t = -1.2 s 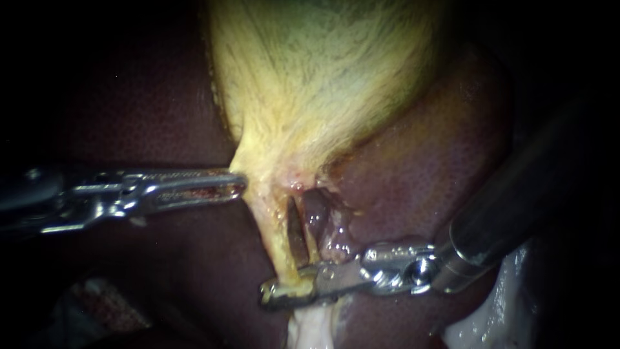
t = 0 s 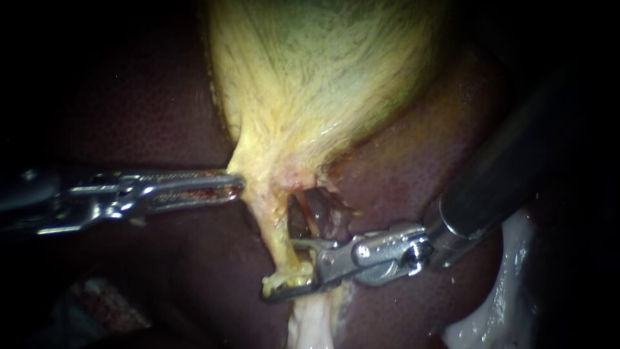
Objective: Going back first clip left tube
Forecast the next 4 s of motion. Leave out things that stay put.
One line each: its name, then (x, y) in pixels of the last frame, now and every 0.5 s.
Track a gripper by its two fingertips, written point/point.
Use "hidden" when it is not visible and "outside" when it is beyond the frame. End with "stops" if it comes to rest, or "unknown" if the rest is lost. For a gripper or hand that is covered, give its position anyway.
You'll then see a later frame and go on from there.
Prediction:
left gripper: (244, 180)/(242, 193) (244, 180)/(242, 193) (242, 179)/(240, 192) (239, 178)/(237, 191) (237, 177)/(235, 190) (235, 176)/(233, 189) (240, 177)/(238, 190) (265, 177)/(263, 189) (281, 180)/(279, 192)
right gripper: (272, 249)/(264, 298) (266, 255)/(259, 306) (256, 262)/(256, 317) (290, 241)/(283, 296) (329, 220)/(326, 278) (369, 199)/(370, 261) (378, 199)/(378, 262) stops

